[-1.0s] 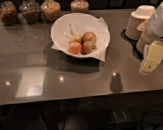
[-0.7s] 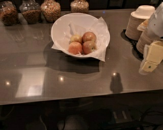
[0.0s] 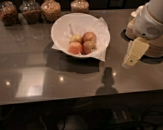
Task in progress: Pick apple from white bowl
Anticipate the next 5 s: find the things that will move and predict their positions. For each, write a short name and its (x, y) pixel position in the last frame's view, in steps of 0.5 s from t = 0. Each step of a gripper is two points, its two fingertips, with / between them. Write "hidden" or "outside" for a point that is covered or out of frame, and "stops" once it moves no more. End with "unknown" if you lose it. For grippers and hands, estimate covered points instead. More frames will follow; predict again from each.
cream robot gripper: (126, 67)/(124, 64) (112, 59)/(110, 56) (98, 51)/(96, 48) (92, 46)/(91, 43) (88, 48)/(87, 44) (85, 51)/(84, 46) (83, 53)/(83, 48) (84, 54)/(84, 49) (85, 55)/(85, 50) (85, 54)/(84, 49) (85, 51)/(84, 47)

